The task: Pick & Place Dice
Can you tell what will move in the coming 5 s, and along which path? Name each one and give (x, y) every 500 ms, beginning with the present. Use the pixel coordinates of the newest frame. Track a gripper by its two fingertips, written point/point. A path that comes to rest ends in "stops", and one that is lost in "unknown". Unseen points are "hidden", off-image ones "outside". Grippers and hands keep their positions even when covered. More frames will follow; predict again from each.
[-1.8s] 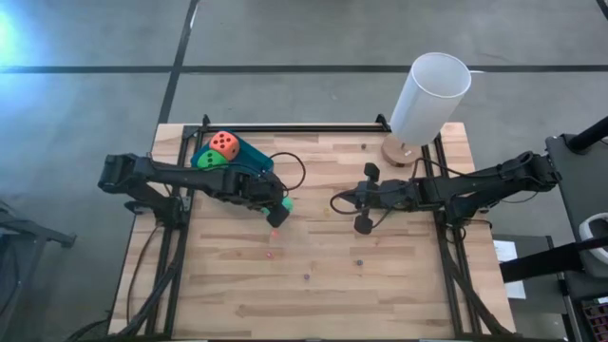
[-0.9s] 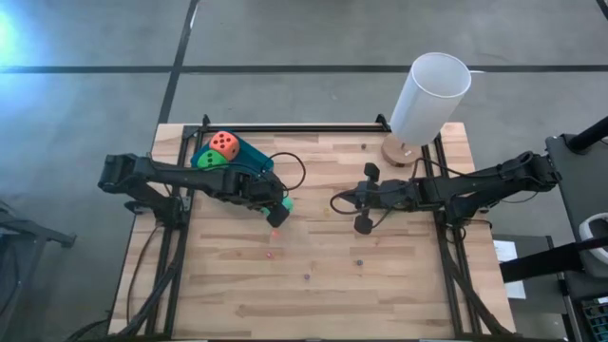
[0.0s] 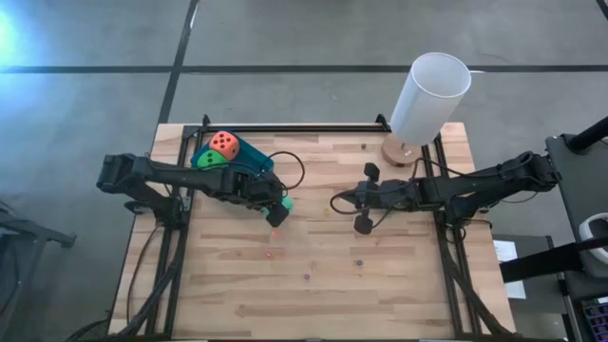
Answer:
mint green foam die: (276, 203) (271, 199) (254, 190) (241, 182) (232, 178) stops
robot's left gripper: (269, 194)/(282, 208) (260, 188)/(274, 202) (240, 179)/(255, 192) (230, 171)/(246, 183) (219, 164)/(237, 175) (222, 162)/(240, 174) (221, 165)/(238, 176) (221, 165)/(238, 176) (220, 167)/(237, 178) stops

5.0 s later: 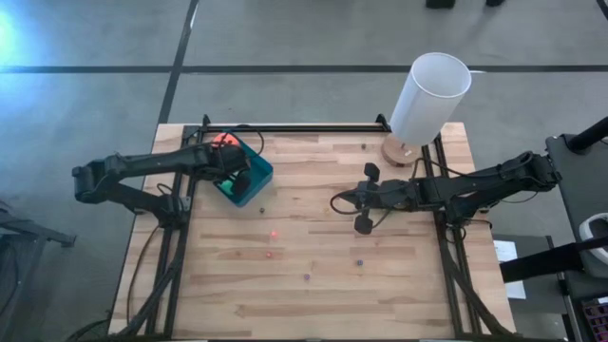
green foam die: hidden hidden hidden hidden hidden (390, 196) (390, 196) hidden hidden hidden (380, 189)
robot's left gripper: (218, 168)/(238, 181) (232, 169)/(251, 183) (245, 182)/(260, 202) (250, 194)/(263, 217) stops
robot's right gripper: (340, 196)/(340, 196) (340, 196)/(340, 196) (340, 196)/(340, 196) (340, 196)/(340, 196) (351, 200)/(351, 200) (365, 202)/(365, 202) (391, 202)/(391, 202) (400, 202)/(400, 202) (404, 205)/(404, 205) (408, 204)/(408, 204) (394, 200)/(394, 200)

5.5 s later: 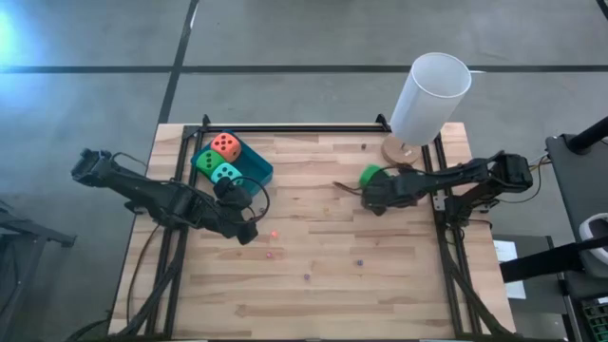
green foam die: (371, 178) (355, 172) (346, 169) (347, 169) (346, 169) (344, 170) (337, 173) (331, 176) (319, 184) (301, 195) (298, 198)
robot's right gripper: (387, 184)/(387, 184) (360, 176)/(360, 176) (365, 173)/(365, 173) (371, 165)/(371, 165) (370, 157)/(370, 157) (358, 160)/(358, 160) (352, 164)/(352, 164) (342, 172)/(342, 172) (328, 182)/(328, 182) (308, 196)/(308, 196) (307, 200)/(307, 200)

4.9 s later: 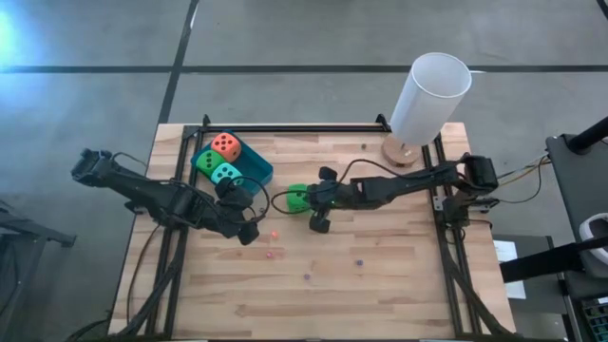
robot's left gripper: (254, 195)/(265, 216) (254, 195)/(265, 216) (266, 198)/(273, 221) (269, 199)/(276, 224) (283, 195)/(289, 221) (287, 190)/(294, 215) (291, 192)/(297, 216) (293, 188)/(300, 212) (295, 187)/(300, 211) (295, 184)/(300, 206) (294, 183)/(299, 205)
robot's right gripper: (304, 200)/(304, 200) (326, 206)/(326, 206) (346, 215)/(346, 215) stops

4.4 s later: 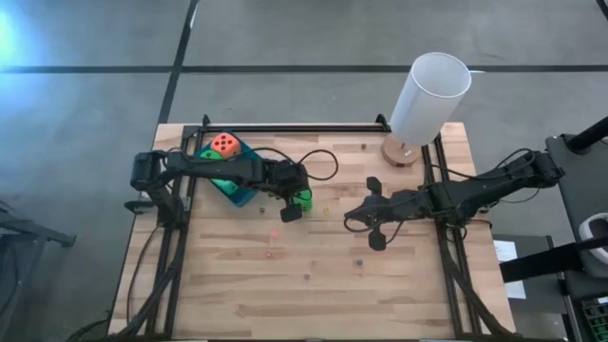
robot's left gripper: (295, 184)/(301, 207) (294, 182)/(299, 205) (294, 184)/(298, 206) (296, 189)/(300, 211) (299, 192)/(302, 215) stops

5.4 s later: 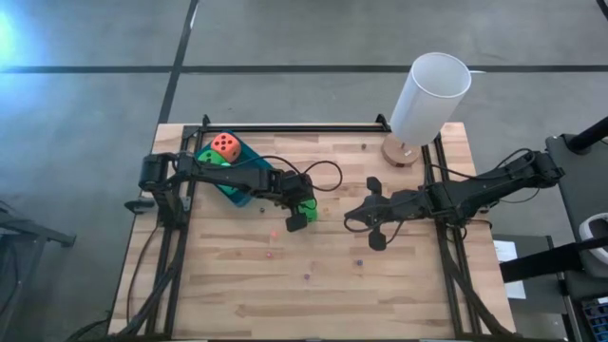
green foam die: (305, 209) (305, 209) (304, 208) (303, 208) (302, 207) (302, 207) (302, 207) (302, 207) (302, 207) (302, 206) (297, 199)
robot's left gripper: (301, 196)/(305, 217) (301, 196)/(305, 216) (301, 196)/(305, 216) (301, 196)/(305, 216) (299, 194)/(303, 213) (299, 194)/(304, 213) (299, 194)/(304, 213) (299, 194)/(304, 213) (299, 194)/(304, 213) (299, 194)/(304, 213) (291, 185)/(297, 205)

